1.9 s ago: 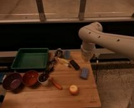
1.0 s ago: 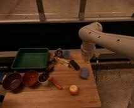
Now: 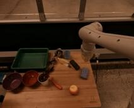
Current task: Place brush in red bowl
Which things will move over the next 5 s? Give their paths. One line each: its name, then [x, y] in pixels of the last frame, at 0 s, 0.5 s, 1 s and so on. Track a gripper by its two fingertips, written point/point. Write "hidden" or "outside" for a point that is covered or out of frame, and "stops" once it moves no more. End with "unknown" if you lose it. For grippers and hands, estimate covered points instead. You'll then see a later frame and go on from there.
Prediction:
robot's right gripper: [85, 60]/[86, 60] [83, 60]/[84, 60] [68, 58]/[68, 58] [62, 58]/[66, 56] [62, 63]/[74, 58] [54, 69]/[66, 63] [55, 69]/[67, 63] [54, 70]/[65, 64] [44, 69]/[54, 62] [43, 68]/[54, 61] [44, 68]/[55, 61]

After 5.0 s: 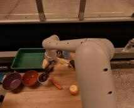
robot's right gripper: [44, 68]/[55, 61] [44, 70]/[54, 64] [45, 72]/[56, 66] [45, 73]/[55, 68] [47, 72]/[53, 69] [50, 70]/[50, 70] [50, 71]/[51, 71] [50, 68]/[51, 68] [50, 67]/[51, 67] [50, 66]/[51, 66] [45, 66]/[52, 63]

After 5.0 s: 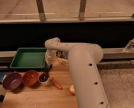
black-handled brush: [50, 66] [50, 66] [53, 66] [54, 66] [55, 67] [55, 68] [54, 69] [53, 70] [54, 65] [57, 60] [57, 56]
robot's right gripper: [45, 66]/[52, 63] [44, 67]/[54, 63] [44, 66]/[54, 62] [45, 66]/[55, 62] [47, 66]/[57, 62] [47, 68]/[57, 64] [49, 70]/[55, 67] [51, 69]/[52, 68] [52, 65]/[52, 65] [54, 59]/[55, 59] [53, 55]/[53, 55]

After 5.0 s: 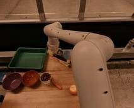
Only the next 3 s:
black-handled brush: [57, 56] [49, 55] [38, 62] [37, 63] [34, 64] [29, 69] [29, 71]
robot's right gripper: [53, 55]/[53, 55] [46, 56]/[47, 56] [35, 63]/[36, 62] [33, 65]/[33, 64] [32, 66]/[33, 65] [26, 72]/[26, 72] [27, 75]/[28, 74]

